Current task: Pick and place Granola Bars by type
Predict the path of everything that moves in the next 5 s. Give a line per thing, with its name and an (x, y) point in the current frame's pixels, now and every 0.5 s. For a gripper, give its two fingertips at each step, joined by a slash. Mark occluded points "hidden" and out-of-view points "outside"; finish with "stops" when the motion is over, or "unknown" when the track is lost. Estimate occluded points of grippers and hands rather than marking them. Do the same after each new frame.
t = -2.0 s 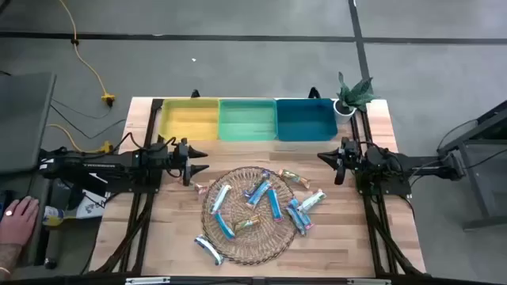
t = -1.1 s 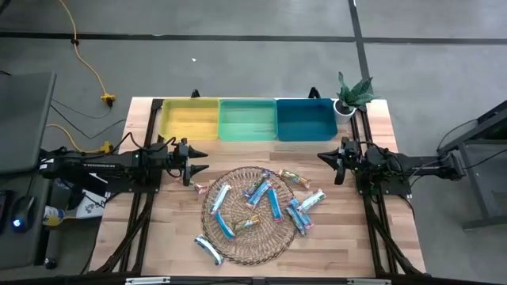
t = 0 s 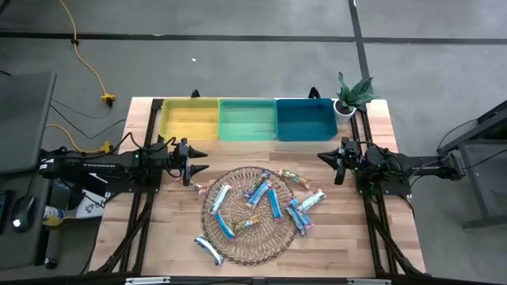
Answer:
robot's left gripper: (208, 156)/(209, 166) (208, 156)/(209, 166) (208, 156)/(209, 166) (208, 159)/(209, 169) (206, 141)/(206, 152) (183, 144)/(184, 155) (181, 158)/(179, 169) (191, 164)/(186, 175) (197, 174)/(193, 184) stops

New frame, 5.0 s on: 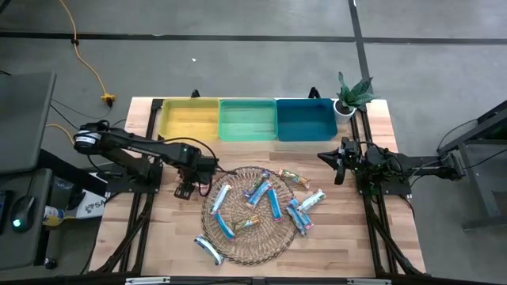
pink and blue granola bar: (191, 184) (191, 184) (191, 184) (192, 183) (193, 183) hidden (189, 139) (169, 127) (147, 84) hidden (181, 102)
robot's left gripper: (196, 177)/(192, 188) (193, 178)/(190, 188) (193, 179)/(190, 188) (192, 181)/(191, 184) (199, 185)/(198, 188) (211, 175)/(211, 178) (196, 139)/(196, 142) (178, 123)/(177, 127) (150, 83)/(153, 83) (165, 89)/(168, 88) (178, 101)/(181, 100)

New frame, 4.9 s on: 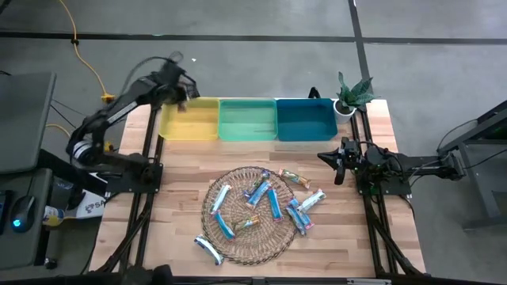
pink and blue granola bar: (181, 100) (181, 109) (183, 114) (185, 119) stops
robot's left gripper: (179, 98)/(181, 97) (179, 110)/(182, 110) (183, 114)/(186, 114) (180, 114)/(189, 114) (198, 114)/(207, 117) (216, 132)/(216, 142) (216, 172)/(208, 184) (220, 201)/(210, 210) (227, 218)/(216, 226) (230, 222)/(220, 228) (230, 220)/(221, 227)

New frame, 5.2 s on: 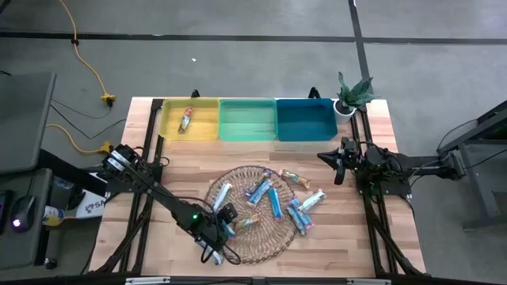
blue granola bar: (225, 226) (227, 226) (227, 225) (224, 219) (219, 193) (212, 148) (199, 94) (184, 67) (183, 74) (193, 111) (194, 117)
robot's left gripper: (231, 217)/(222, 224) (229, 218)/(224, 222) (227, 219)/(223, 222) (222, 224)/(218, 229) (218, 191)/(214, 197) (220, 151)/(219, 158) (194, 92)/(198, 97) (174, 62)/(180, 65) (184, 82)/(188, 83) (196, 108)/(200, 108) (191, 123)/(196, 124)

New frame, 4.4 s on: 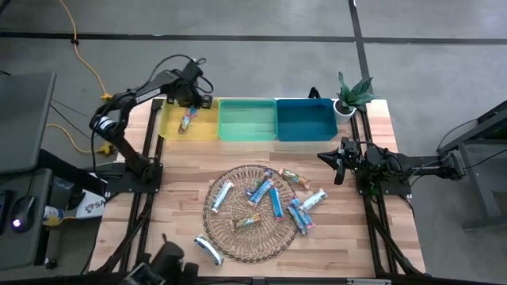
blue granola bar: (193, 109) (194, 116) (195, 122) (195, 123) (195, 123) (195, 123) hidden (195, 123) stops
robot's left gripper: (194, 105)/(198, 105) (192, 120)/(197, 121) (192, 124)/(197, 125) (193, 120)/(202, 122) (209, 98)/(216, 103) (237, 126)/(237, 137) (248, 155)/(245, 169) (260, 180)/(253, 191) (263, 171)/(259, 183) (257, 174)/(263, 184) (251, 180)/(257, 188)

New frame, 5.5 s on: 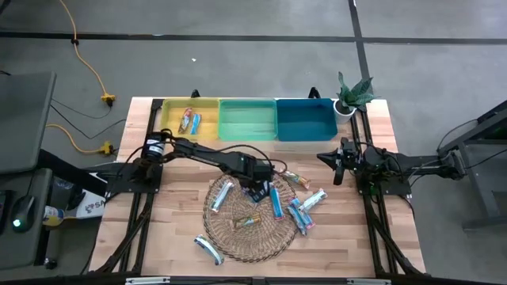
dark blue and brown granola bar: (257, 181) (257, 181) (257, 181) hidden hidden (247, 139) (239, 137) (247, 135) (261, 121) (283, 108) hidden
robot's left gripper: (249, 180)/(255, 189) (250, 182)/(254, 187) (251, 184)/(253, 186) (255, 179)/(256, 181) (254, 161)/(255, 163) (238, 138)/(239, 141) (235, 143)/(236, 146) (249, 143)/(250, 145) (260, 124)/(261, 125) (285, 113)/(287, 114) (292, 109)/(294, 109)

